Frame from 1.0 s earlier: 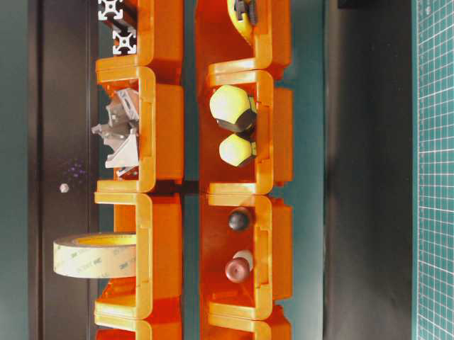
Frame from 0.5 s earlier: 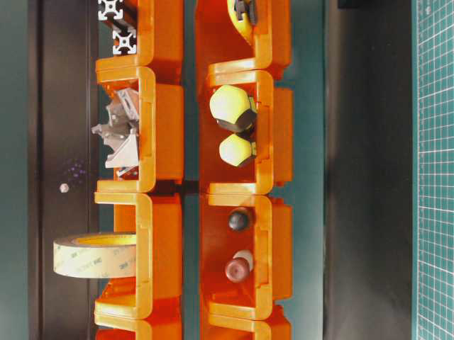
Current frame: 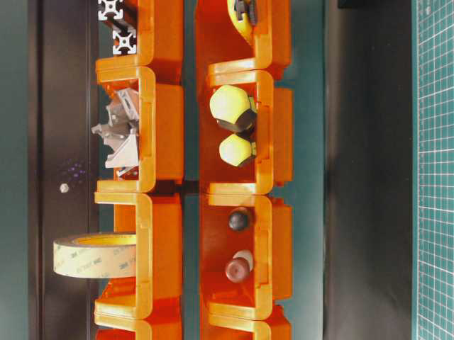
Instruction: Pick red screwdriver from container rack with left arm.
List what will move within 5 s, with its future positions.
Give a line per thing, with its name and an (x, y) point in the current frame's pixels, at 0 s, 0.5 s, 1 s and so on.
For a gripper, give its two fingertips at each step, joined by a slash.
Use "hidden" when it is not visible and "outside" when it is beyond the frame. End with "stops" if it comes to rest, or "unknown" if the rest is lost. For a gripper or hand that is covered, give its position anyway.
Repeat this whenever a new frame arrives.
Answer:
red screwdriver: (240, 266) (240, 266) (240, 266) (240, 266) (240, 266) (240, 266) (240, 266) (239, 263) (178, 266) (102, 270) (79, 263)
black robot gripper: outside outside (187, 294)/(198, 305) (191, 278)/(224, 291) (195, 262)/(249, 277) (206, 251)/(268, 265) (217, 253)/(277, 267) (225, 258)/(259, 265) outside outside outside

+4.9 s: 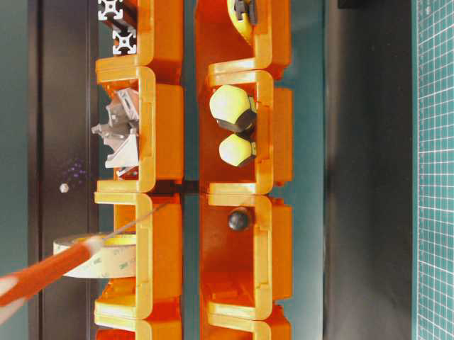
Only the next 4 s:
red screwdriver: (43, 273) (217, 220) (394, 171) (423, 190) hidden hidden hidden hidden hidden
black robot gripper: outside (174, 228)/(231, 263) (364, 166)/(408, 194) (394, 186)/(440, 225) (380, 190)/(451, 275) (315, 237)/(401, 293) outside outside outside

